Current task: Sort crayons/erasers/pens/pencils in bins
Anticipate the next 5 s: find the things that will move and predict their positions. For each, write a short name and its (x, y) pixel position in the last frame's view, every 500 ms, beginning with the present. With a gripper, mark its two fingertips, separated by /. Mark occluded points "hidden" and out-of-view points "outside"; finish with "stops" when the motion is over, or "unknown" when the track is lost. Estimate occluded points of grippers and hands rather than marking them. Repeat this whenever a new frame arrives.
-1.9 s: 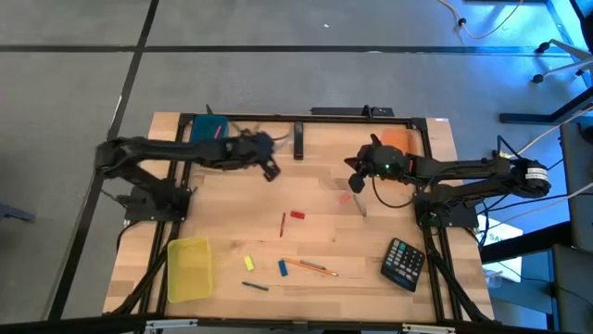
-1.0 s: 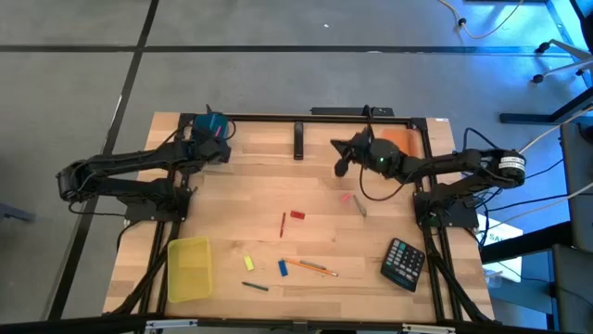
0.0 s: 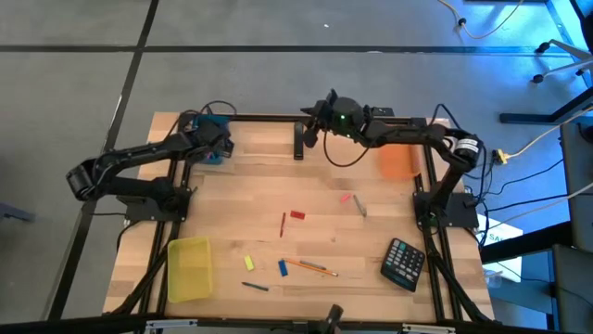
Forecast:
red eraser: (297, 214) (297, 214) (297, 214) (297, 214) (297, 214) (296, 213) (295, 206) (294, 202) (294, 199) stops
robot's left gripper: (211, 137)/(217, 139) (250, 148)/(253, 152) (269, 179)/(270, 183) (279, 197)/(280, 202) (284, 203)/(285, 208) (285, 207)/(286, 211) (285, 204)/(286, 208) (290, 199)/(291, 203) (292, 198)/(294, 205) (293, 198)/(293, 203) (291, 199)/(291, 200)
robot's right gripper: (296, 117)/(300, 110) (289, 151)/(289, 144) (283, 191)/(282, 184) (295, 221)/(293, 214) (302, 220)/(301, 212) (297, 215)/(297, 211) (297, 205)/(296, 201) (296, 203)/(296, 199) (298, 198)/(297, 194) stops

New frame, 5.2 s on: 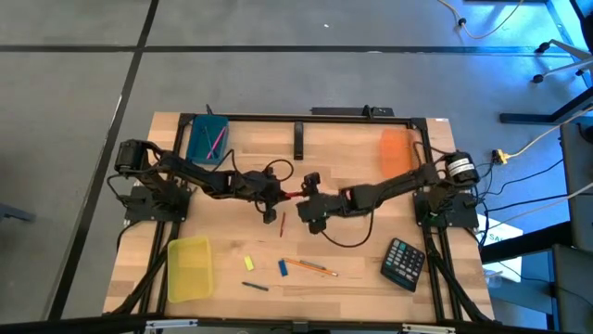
red eraser: (293, 195) (291, 202) (291, 205) hidden hidden hidden hidden (401, 149) (401, 149) (401, 149) hidden
robot's left gripper: (291, 198)/(291, 198) (289, 202)/(289, 202) (292, 206)/(292, 207) (292, 201)/(293, 206) (286, 188)/(289, 195) stops
robot's right gripper: (296, 203)/(295, 194) (293, 209)/(292, 199) (293, 206)/(292, 203) (305, 199)/(305, 197) (354, 152)/(355, 150) (392, 140)/(394, 138) (381, 157)/(388, 150) (347, 197)/(346, 187) (343, 207)/(341, 198) (337, 193)/(337, 191) (395, 142)/(398, 140)

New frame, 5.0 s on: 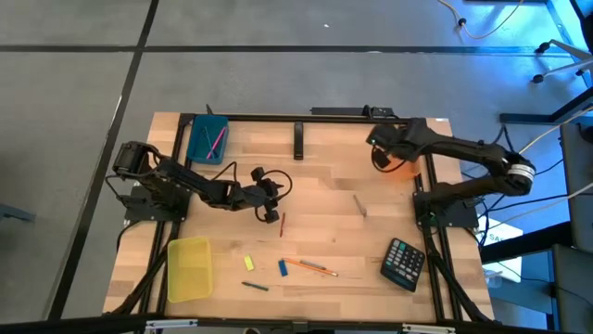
yellow eraser: (248, 263) (248, 263) (248, 263) (248, 263) (248, 263) (251, 259) (256, 253) (261, 255) stops
robot's left gripper: (284, 187)/(287, 194) (286, 191)/(287, 198) (286, 192)/(289, 199) (278, 232)/(279, 239) (244, 263)/(241, 270) (248, 258)/(244, 266) (257, 245)/(254, 254) (260, 252)/(258, 257) (263, 250)/(261, 254) (265, 251)/(258, 261) (266, 253)/(261, 260)
robot's right gripper: (395, 143)/(398, 141) (372, 157)/(383, 147) (311, 198)/(311, 182) (294, 228)/(294, 212) (278, 258)/(269, 243) (282, 254)/(274, 239) (280, 251)/(274, 236) (280, 251)/(274, 236) (287, 251)/(281, 237) stops

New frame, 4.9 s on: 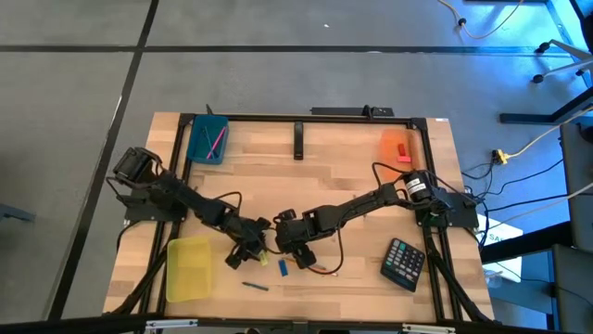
yellow eraser: (263, 258) (264, 252) (268, 244) (267, 243) (266, 244) hidden hidden (267, 242) hidden hidden hidden
red crayon: hidden hidden (283, 225) hidden hidden hidden hidden hidden hidden (293, 223) (295, 223)
robot's left gripper: (267, 253)/(260, 262) (265, 248)/(262, 253) (275, 227)/(274, 234) (278, 204)/(278, 211) (270, 170)/(273, 177) (269, 168)/(271, 176) (268, 165)/(271, 172) (268, 165)/(270, 172) (260, 159)/(264, 165) (259, 159)/(262, 166) (271, 164)/(273, 171)
robot's right gripper: (288, 252)/(283, 239) (293, 240)/(289, 227) (288, 229)/(287, 217) (274, 244)/(274, 232) (265, 253)/(265, 241) (272, 244)/(273, 234) (271, 245)/(271, 236) (272, 240)/(271, 236) (284, 221)/(284, 216) (334, 185)/(336, 180) (384, 159)/(388, 156)

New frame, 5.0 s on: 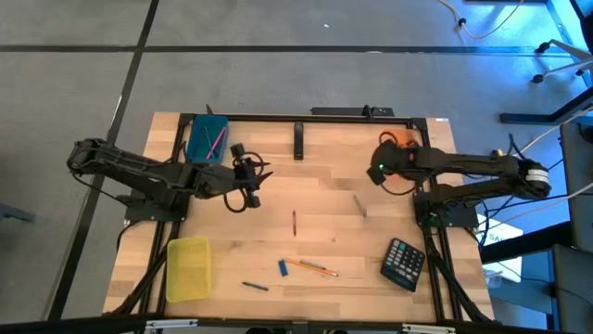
blue eraser: (283, 268) (283, 268) (283, 268) (283, 268) (283, 268) (283, 268) (286, 259) (293, 245) (299, 230) (312, 205) (315, 201)
dark grey crayon: (313, 265) (313, 265) (313, 265) (313, 265) (313, 265) (314, 263) (316, 260) (318, 255) (321, 250) stops
robot's left gripper: (271, 164)/(273, 171) (274, 157)/(277, 164) (284, 186)/(285, 192) (281, 251)/(278, 256) (285, 266)/(281, 272) (287, 265)/(278, 273) (288, 265)/(280, 272) (288, 263)/(284, 267) (301, 226)/(298, 230) (312, 199)/(311, 204) (317, 197)/(317, 202)
robot's right gripper: (384, 159)/(388, 156) (394, 155)/(398, 152) (378, 157)/(389, 149) (334, 189)/(337, 176) (330, 200)/(333, 188) (330, 198)/(333, 186) (329, 206)/(332, 194) (328, 203)/(333, 190) (325, 212)/(329, 200) (316, 205)/(321, 195) (316, 205)/(320, 195)

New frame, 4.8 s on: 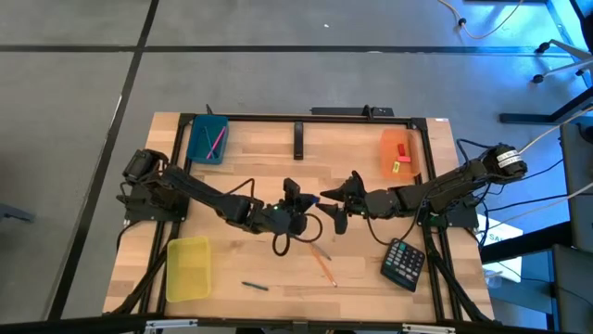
blue eraser: (314, 200) (317, 201) (325, 190) hidden hidden (402, 172) (402, 172) (402, 172) (402, 172) hidden hidden
orange pencil: (321, 263) (321, 263) (321, 263) (321, 263) (321, 263) (321, 263) (323, 259) (324, 250) (312, 215) (267, 180) (221, 145)
dark grey crayon: (321, 250) (321, 250) (321, 250) (321, 250) (321, 250) (321, 250) (323, 246) (325, 241) (329, 231) (335, 224) (341, 217)
robot's left gripper: (314, 196)/(313, 201) (319, 201)/(318, 206) (319, 203)/(319, 210) (315, 218)/(312, 227) (320, 225)/(318, 233) (318, 244)/(315, 251) (310, 247)/(307, 253) (308, 248)/(308, 248) (304, 208)/(304, 208) (247, 160)/(248, 160) (209, 148)/(209, 148)
robot's right gripper: (316, 205)/(320, 195) (316, 202)/(318, 196) (322, 194)/(323, 193) (376, 161)/(378, 160) (396, 157)/(402, 155) (355, 162)/(369, 154) (343, 167)/(354, 156) (342, 169)/(354, 158) (345, 168)/(357, 157) (349, 156)/(362, 147) (347, 153)/(360, 143)

